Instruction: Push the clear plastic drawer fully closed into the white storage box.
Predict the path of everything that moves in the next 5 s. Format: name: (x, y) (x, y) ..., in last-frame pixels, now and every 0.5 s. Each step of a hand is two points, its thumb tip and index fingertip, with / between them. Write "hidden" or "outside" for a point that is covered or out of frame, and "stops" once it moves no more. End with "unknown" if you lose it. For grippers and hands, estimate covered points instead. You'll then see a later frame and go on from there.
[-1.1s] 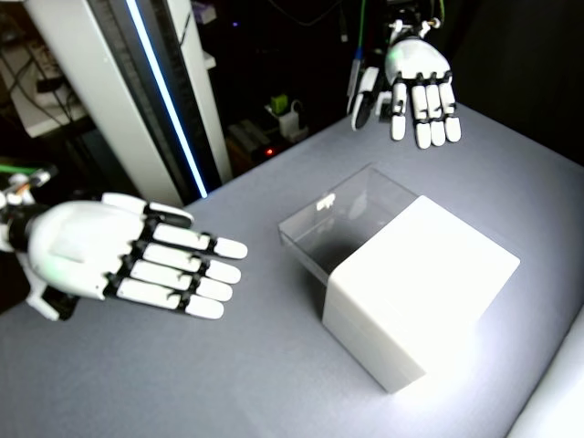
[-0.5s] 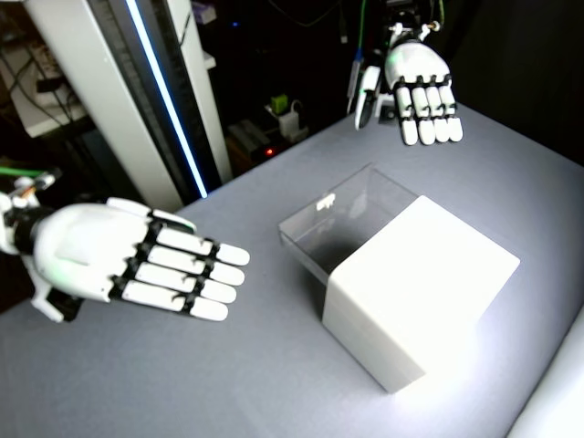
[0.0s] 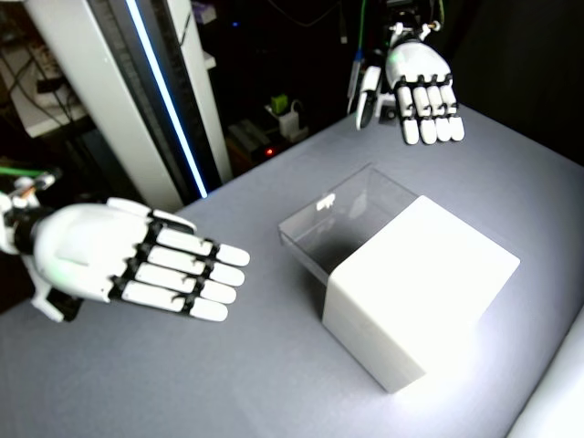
clear plastic drawer: (367, 242) (367, 242) (367, 242) (367, 242) (367, 242) (368, 242) (370, 244) (379, 251) (388, 259) (399, 268) (411, 278)
left robot hand: (195, 229)/(248, 259) (191, 208)/(248, 235) (206, 190)/(262, 214) (233, 179)/(289, 192) (249, 172)/(308, 177) (258, 170)/(318, 170) (268, 169)/(327, 167) (274, 175)/(334, 174) (281, 180)/(342, 182) (292, 188)/(353, 191) (297, 198)/(360, 204)
right robot hand: (359, 128)/(412, 143) (361, 128)/(417, 141) (364, 126)/(422, 139) (370, 124)/(426, 136) (374, 123)/(426, 135) (375, 123)/(427, 133) (377, 122)/(429, 132) (381, 122)/(433, 131) (386, 121)/(436, 129) stops

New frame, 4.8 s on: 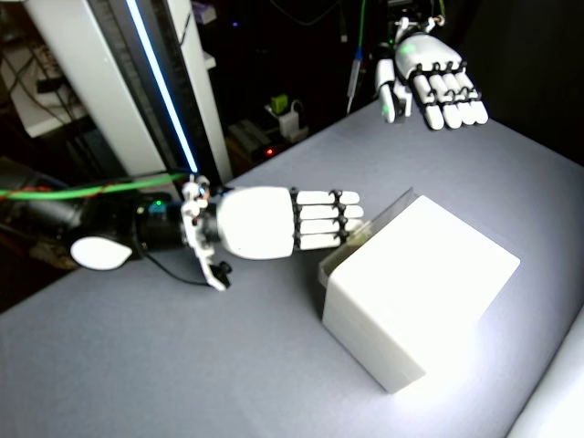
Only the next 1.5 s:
clear plastic drawer: (407, 275) (417, 284) stops
left robot hand: (296, 194)/(359, 198) (299, 204)/(362, 213) (293, 185)/(355, 194) (288, 170)/(349, 179)

